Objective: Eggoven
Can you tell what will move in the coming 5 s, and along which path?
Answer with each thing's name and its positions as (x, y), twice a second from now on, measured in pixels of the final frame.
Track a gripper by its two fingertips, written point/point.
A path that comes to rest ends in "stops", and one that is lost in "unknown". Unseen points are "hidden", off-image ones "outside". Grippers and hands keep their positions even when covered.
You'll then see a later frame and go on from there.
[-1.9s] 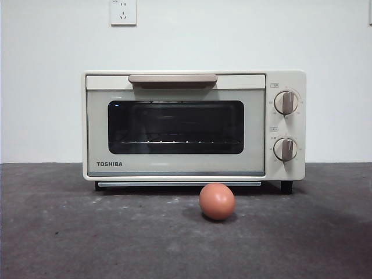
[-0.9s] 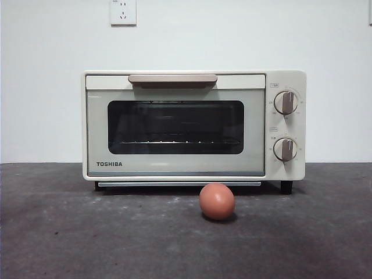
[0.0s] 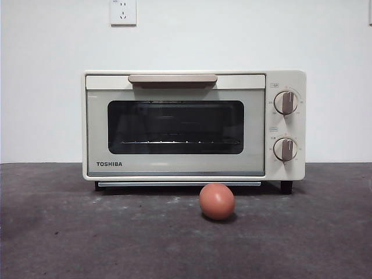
brown egg: (217, 202) (217, 202) (217, 202) (219, 202) (229, 160) (264, 28) (285, 0) (290, 0) (294, 0) (296, 0) (271, 34)
toaster oven door: (176, 124) (176, 124) (176, 124) (176, 124) (176, 124) (176, 124) (176, 124) (176, 124) (176, 124) (171, 156) (169, 186)
left gripper: outside outside outside outside outside (85, 14)/(88, 10) (138, 46)/(141, 42) (154, 66)/(157, 62) (171, 77)/(175, 73) (195, 107)/(200, 103) outside
right gripper: outside (248, 60)/(285, 90) (205, 158)/(246, 169) (195, 205)/(232, 204) (206, 168)/(240, 165) (236, 31)/(270, 48) (257, 0)/(288, 18) (263, 0)/(293, 14) (266, 0)/(296, 12) (268, 0)/(300, 13) (245, 37)/(279, 48)

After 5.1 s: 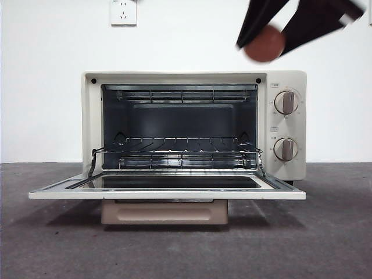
brown egg: (264, 42) (231, 113) (222, 130) (223, 135) (223, 137) (223, 137) (223, 137) (223, 137) (225, 134) (222, 128) (219, 130)
toaster oven door: (169, 191) (169, 191) (169, 191) (169, 191) (169, 191) (169, 191) (169, 191) (169, 191) (170, 184) (174, 141) (177, 124)
left gripper: outside outside outside outside outside outside (45, 95)/(48, 90) (52, 173)/(55, 168) (64, 196)/(67, 190) (92, 143)/(93, 138) (100, 103)/(102, 98)
right gripper: (239, 47)/(273, 58) (212, 116)/(242, 120) (204, 133)/(232, 136) (204, 138)/(233, 140) (202, 139)/(237, 143) (208, 105)/(237, 114) outside outside outside outside outside

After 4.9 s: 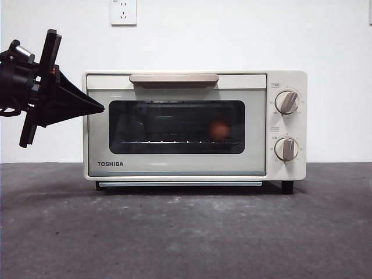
left gripper: (103, 111)/(104, 107) (94, 81)/(96, 77) (54, 53)/(56, 48) (11, 34)/(13, 30) (0, 29)/(1, 26) outside outside outside outside outside outside
right gripper: outside outside (322, 10)/(326, 15) (296, 29)/(301, 35) (281, 35)/(287, 41) (278, 29)/(284, 36) (277, 26)/(282, 33) (276, 25)/(282, 32) (276, 24)/(282, 31) (276, 24)/(282, 31) (313, 8)/(319, 11)

